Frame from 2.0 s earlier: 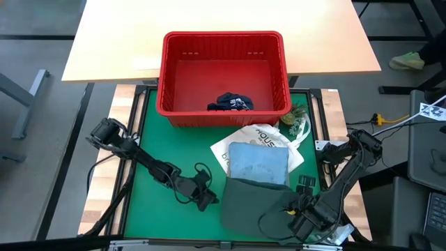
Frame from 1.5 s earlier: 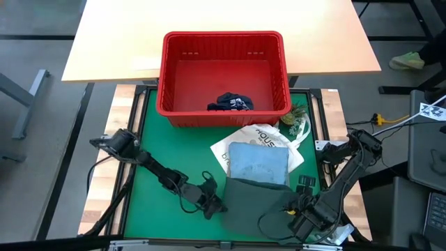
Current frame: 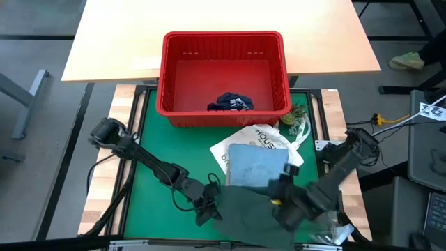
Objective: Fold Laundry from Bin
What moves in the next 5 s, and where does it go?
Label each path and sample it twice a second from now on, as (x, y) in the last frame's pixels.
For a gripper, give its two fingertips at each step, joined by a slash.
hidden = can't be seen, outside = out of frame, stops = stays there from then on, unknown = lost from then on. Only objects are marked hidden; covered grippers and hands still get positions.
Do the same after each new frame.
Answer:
robot's right gripper: (270, 189)/(273, 180) (249, 188)/(250, 179) (272, 189)/(273, 180) (287, 197)/(288, 188) (279, 200)/(280, 191) (275, 200)/(277, 192) (273, 198)/(275, 190) (273, 192)/(275, 184) (275, 198)/(277, 190) (278, 205)/(278, 196) (288, 202)/(289, 193)

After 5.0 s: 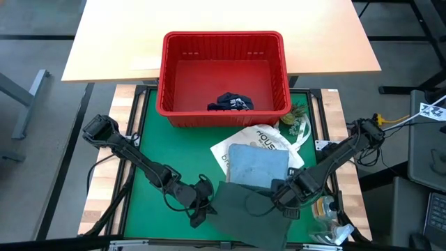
robot's right gripper: (288, 202)/(289, 193) (279, 206)/(280, 198) (279, 204)/(279, 203) (281, 193)/(281, 193) (279, 197)/(279, 196) (274, 195)/(277, 186) (275, 198)/(276, 189) (275, 197)/(275, 195) (275, 198)/(275, 198) (273, 200)/(274, 197) (273, 203)/(274, 197)

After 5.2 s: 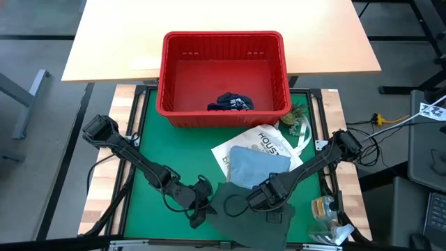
dark green folded garment: (252, 215) (252, 217) (252, 217) (252, 217) (252, 217) (252, 218) (251, 222) (247, 224) (247, 218) (254, 212) (256, 207)
robot's left gripper: (217, 212)/(217, 212) (217, 212)/(217, 212) (217, 211)/(217, 212) (217, 212)/(217, 212) (216, 212)/(216, 212) (217, 210)/(217, 211) (221, 213)/(221, 213) (229, 210)/(229, 210) (244, 190)/(244, 190) (257, 178)/(257, 178) (264, 172)/(264, 173)
robot's right gripper: (276, 207)/(276, 200) (280, 209)/(281, 201) (277, 209)/(278, 201) (268, 204)/(269, 197) (272, 204)/(273, 196) (273, 211)/(273, 210) (274, 226)/(274, 225) (269, 246)/(269, 246) (263, 246)/(263, 246) (269, 230)/(269, 230) (270, 230)/(271, 229)

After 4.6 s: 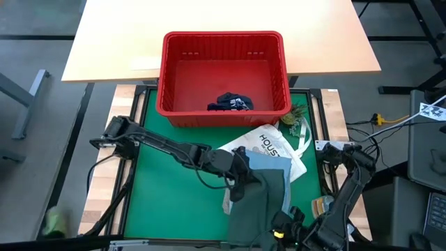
dark green folded garment: (255, 211) (256, 206) (257, 199) (257, 198) stops
robot's left gripper: (261, 178)/(261, 178) (265, 170)/(265, 170) (263, 163)/(263, 164) (261, 159)/(262, 160) (260, 151)/(261, 158) (256, 153)/(257, 160) (255, 177)/(255, 185) (246, 207)/(244, 214) (244, 208)/(241, 215) (253, 193)/(251, 201) (250, 180)/(250, 187)
robot's right gripper: (270, 229)/(270, 229) (271, 227)/(272, 227) (276, 217)/(276, 217) (276, 218)/(276, 217) (276, 218)/(276, 217) (282, 220)/(288, 214) (279, 210)/(285, 204) (269, 210)/(274, 203) (272, 213)/(277, 206) (270, 203)/(274, 195) (277, 189)/(281, 182)

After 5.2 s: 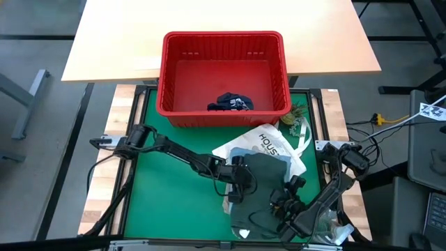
robot's left gripper: (250, 179)/(249, 185) (254, 177)/(254, 184) (256, 168)/(256, 175) (251, 162)/(251, 168) (249, 159)/(250, 165) (253, 154)/(254, 161) (245, 155)/(246, 161) (249, 159)/(249, 166) (243, 207)/(240, 214) (238, 221)/(235, 228) (239, 217)/(236, 224)
robot's right gripper: (279, 187)/(282, 181) (277, 196)/(280, 188) (272, 181)/(275, 173) (276, 176)/(280, 170) (280, 173)/(284, 166) (272, 164)/(275, 157) (272, 162)/(276, 156) (270, 168)/(274, 161) (263, 214)/(266, 205) (263, 229)/(265, 220) (264, 218)/(266, 210)

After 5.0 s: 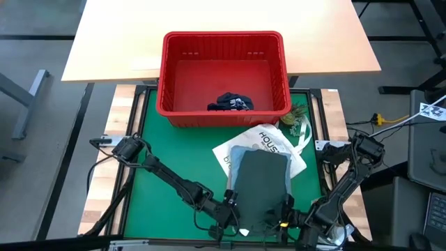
robot's left gripper: (239, 217)/(236, 224) (229, 213)/(226, 221) (225, 175)/(224, 184) (217, 128)/(219, 137) (212, 76)/(216, 83) (220, 66)/(224, 72) (223, 90)/(226, 95) (216, 98)/(220, 102) (216, 104)/(219, 108) (217, 105)/(219, 108) (219, 107)/(219, 107)
robot's right gripper: (264, 218)/(266, 210) (254, 227)/(255, 217) (230, 195)/(232, 185) (217, 170)/(220, 161) (215, 168)/(216, 159) (215, 170)/(216, 161) stops

